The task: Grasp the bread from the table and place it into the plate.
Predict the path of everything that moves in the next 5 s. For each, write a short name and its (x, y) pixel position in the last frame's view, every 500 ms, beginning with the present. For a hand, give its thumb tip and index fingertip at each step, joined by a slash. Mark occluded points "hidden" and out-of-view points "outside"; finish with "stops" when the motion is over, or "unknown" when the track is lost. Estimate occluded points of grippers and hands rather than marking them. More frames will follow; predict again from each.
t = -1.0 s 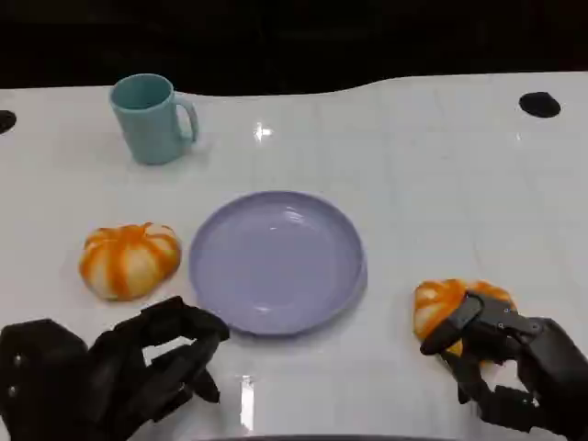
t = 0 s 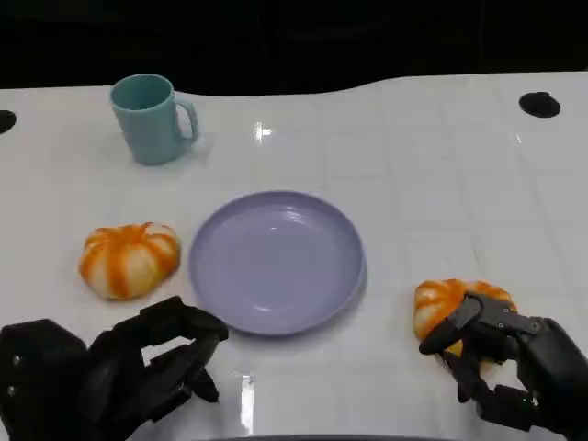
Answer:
orange striped bread roll: (465, 323) (465, 323) (465, 323) (465, 323) (462, 319) (460, 303) (451, 271) (403, 242) (336, 236) (297, 247) (269, 288)
left robot hand: (216, 335)/(226, 335) (220, 335)/(230, 336) (223, 335)/(234, 337) (226, 336)/(236, 337) (230, 337)/(240, 338) (232, 337)/(242, 338) (232, 337)/(243, 338) (231, 338)/(242, 339) (231, 339)/(242, 340) (232, 343)/(243, 343) (234, 343)/(244, 344)
right robot hand: (441, 353)/(422, 350) (456, 368)/(426, 315) (471, 384)/(431, 281) (466, 382)/(423, 282) (453, 369)/(415, 284) (446, 347)/(417, 282) (432, 312)/(411, 267) (385, 283)/(367, 240) (324, 278)/(302, 239) (290, 288)/(252, 233) (289, 303)/(251, 226)

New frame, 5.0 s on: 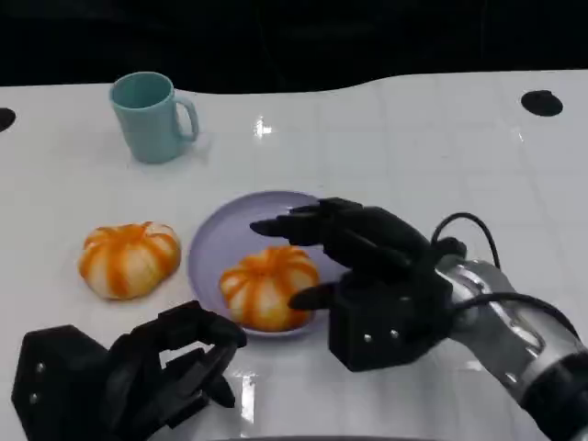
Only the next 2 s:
right robot hand: (289, 303)/(251, 226) (333, 311)/(298, 251) (379, 322)/(350, 285) (429, 345)/(407, 344) (439, 361)/(418, 360)

